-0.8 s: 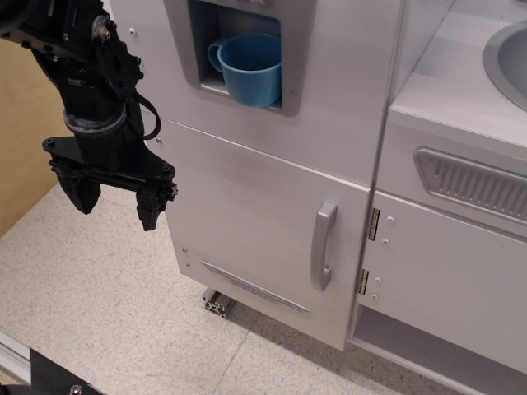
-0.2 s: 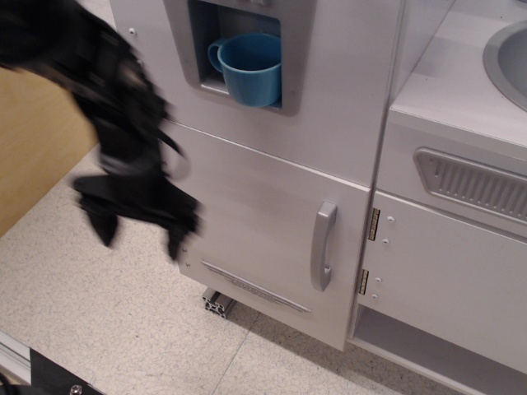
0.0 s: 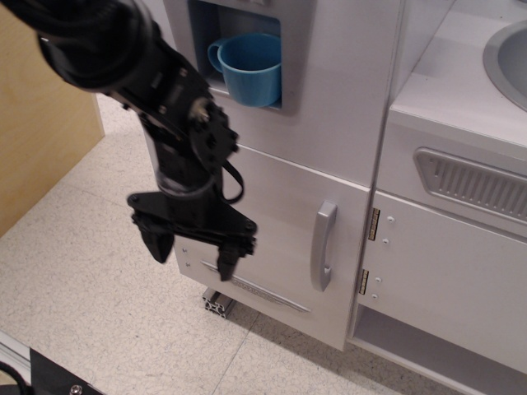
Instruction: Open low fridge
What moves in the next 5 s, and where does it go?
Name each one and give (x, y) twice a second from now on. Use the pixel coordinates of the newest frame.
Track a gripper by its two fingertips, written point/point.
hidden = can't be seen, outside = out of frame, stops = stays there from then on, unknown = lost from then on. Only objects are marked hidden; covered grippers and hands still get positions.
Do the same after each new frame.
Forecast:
white lower fridge door with gray handle: (260, 228) (260, 228) (260, 228) (260, 228) (259, 230) (246, 244) (237, 251) (235, 253) (235, 253) (223, 262) (189, 279)
black robot gripper: (161, 263)/(225, 280) (242, 273)/(304, 291) (275, 247)/(334, 266) (288, 248)/(328, 262) (300, 258)/(319, 265) (265, 284)/(283, 294) (230, 279)/(275, 303) (255, 243)/(318, 268) (301, 228)/(366, 248) (280, 260)/(340, 285) (219, 284)/(273, 316)

